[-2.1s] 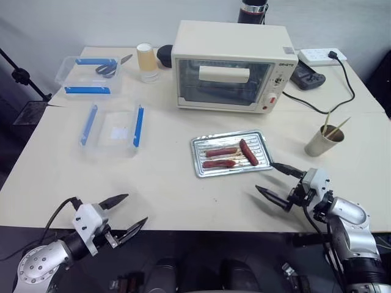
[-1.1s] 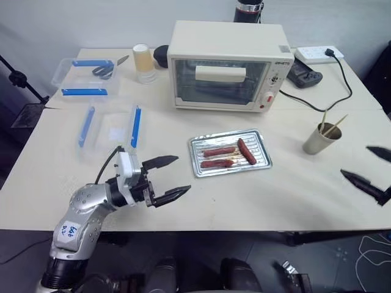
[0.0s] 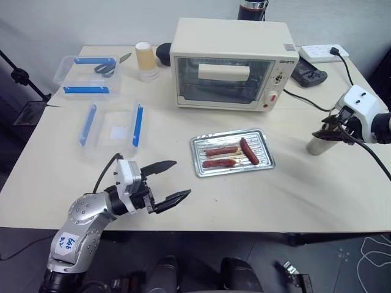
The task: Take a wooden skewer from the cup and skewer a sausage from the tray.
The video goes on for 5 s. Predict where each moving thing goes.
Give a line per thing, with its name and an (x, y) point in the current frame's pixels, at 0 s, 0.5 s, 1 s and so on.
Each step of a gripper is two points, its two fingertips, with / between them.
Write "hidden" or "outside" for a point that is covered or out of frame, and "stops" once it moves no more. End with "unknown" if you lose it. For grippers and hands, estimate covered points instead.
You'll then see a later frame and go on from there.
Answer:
wooden skewer: (326, 131) (324, 130) (288, 125) (243, 124) (221, 128) (222, 128) (200, 127) (173, 150) (159, 166) stops
left gripper: (177, 162)/(191, 190) (175, 162)/(190, 190) (190, 143)/(205, 171) (207, 121)/(224, 149) (221, 110)/(239, 138) (229, 125)/(232, 128) (200, 126)/(203, 129) (174, 148)/(177, 152) (161, 164)/(164, 167) stops
right gripper: (312, 134)/(321, 121) (316, 127)/(318, 124) (291, 115)/(292, 112) (257, 102)/(258, 99) (237, 106)/(238, 103) (238, 102)/(239, 100) (256, 134)/(261, 125) (255, 158)/(255, 142) (244, 166)/(238, 151) (245, 168)/(237, 150) (251, 164)/(249, 151)

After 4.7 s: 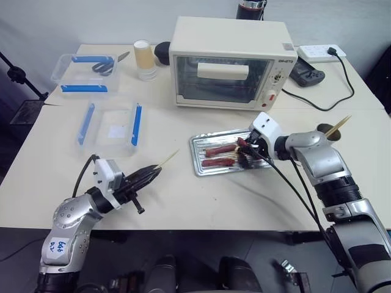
wooden skewer: (157, 168) (158, 168) (158, 169) (158, 169) (164, 172) (173, 175) (184, 179) (186, 179) (188, 180) (190, 180) (196, 179)
red sausage: (248, 151) (247, 152) (246, 151) (246, 151) (249, 148) (245, 153) (235, 167) (235, 169) (235, 172) stops
left gripper: (159, 165)/(162, 168) (161, 165)/(164, 169) (161, 166)/(164, 169) (161, 166)/(164, 170) (168, 169)/(171, 173) (177, 173)/(179, 177) (186, 177)/(188, 182) (188, 177)/(189, 182) (190, 177)/(191, 182) (192, 177)/(194, 182) (198, 177)/(199, 182)
right gripper: (246, 168)/(239, 150) (254, 161)/(255, 153) (253, 163)/(256, 153) (252, 163)/(256, 153) (258, 157)/(261, 149) (257, 159)/(258, 151) (246, 171)/(247, 162) (246, 173)/(247, 165) (247, 176)/(246, 168) stops

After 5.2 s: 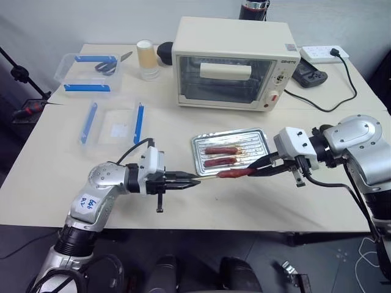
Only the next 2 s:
wooden skewer: (199, 178) (205, 177) (205, 179) (148, 148) (86, 110)
red sausage: (236, 173) (236, 173) (232, 177) (164, 137) (89, 89)
left gripper: (200, 176)/(201, 182) (205, 175)/(206, 180) (206, 177)/(208, 183) (149, 146)/(152, 149) (86, 110)/(91, 109)
right gripper: (247, 176)/(247, 168) (248, 176)/(248, 168) (248, 184)/(243, 168) (256, 171)/(260, 145) (259, 148)/(278, 118)

